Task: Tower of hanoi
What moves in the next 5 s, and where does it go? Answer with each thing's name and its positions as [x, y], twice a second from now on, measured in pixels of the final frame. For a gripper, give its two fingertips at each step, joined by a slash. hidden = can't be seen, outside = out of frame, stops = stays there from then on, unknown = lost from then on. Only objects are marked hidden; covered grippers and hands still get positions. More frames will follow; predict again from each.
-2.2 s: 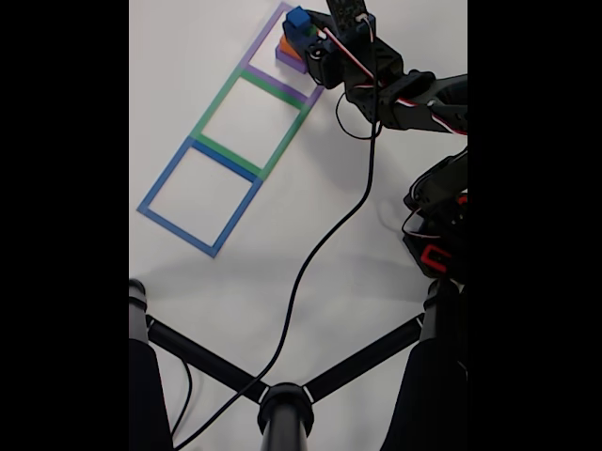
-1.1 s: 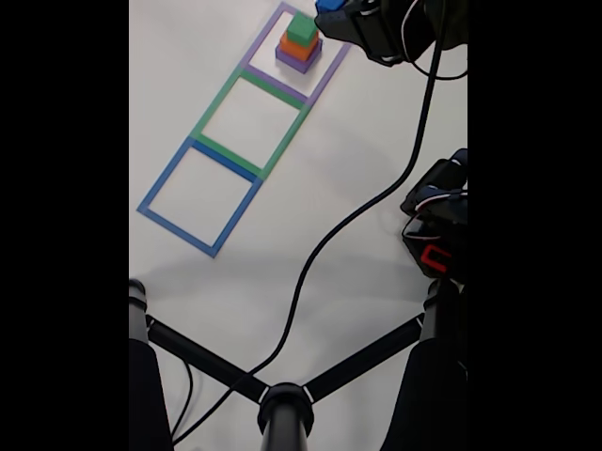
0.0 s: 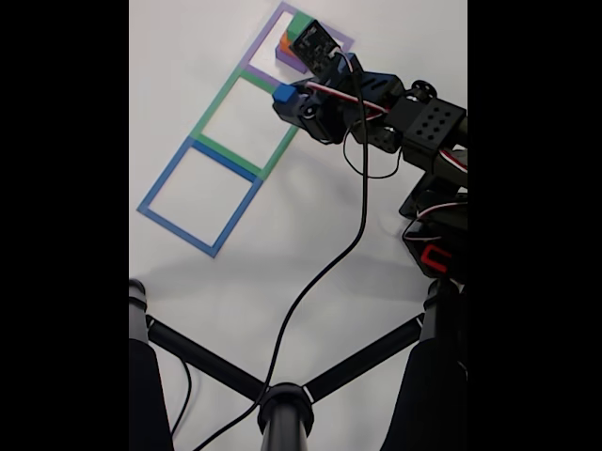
small blue cube: [285, 96] [271, 102] [258, 110] [254, 116] stops
black robot gripper: [274, 105]/[294, 86] [260, 110]/[278, 91] [246, 117]/[263, 99] [241, 124]/[258, 104] [241, 125]/[258, 104] [256, 104]/[268, 90] [294, 74]/[303, 63] [334, 47]/[348, 34] [323, 44]/[350, 26] [313, 40]/[352, 19] [301, 39]/[348, 13]

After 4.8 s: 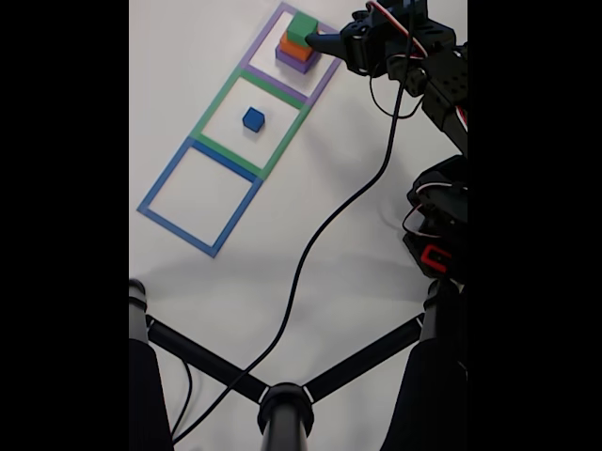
green cube: [302, 29] [302, 29] [302, 29] [302, 29] [302, 29] [301, 26] [299, 20] [298, 14] hidden [353, 24] [348, 57]
black robot gripper: [307, 39]/[354, 14] [293, 39]/[341, 12] [281, 40]/[330, 12] [279, 44]/[327, 15] [272, 46]/[318, 16] [270, 42]/[312, 13] [275, 32]/[311, 9] [279, 23]/[310, 5] [301, 8]/[328, 1] [325, 26]/[359, 3] [331, 76]/[362, 35]

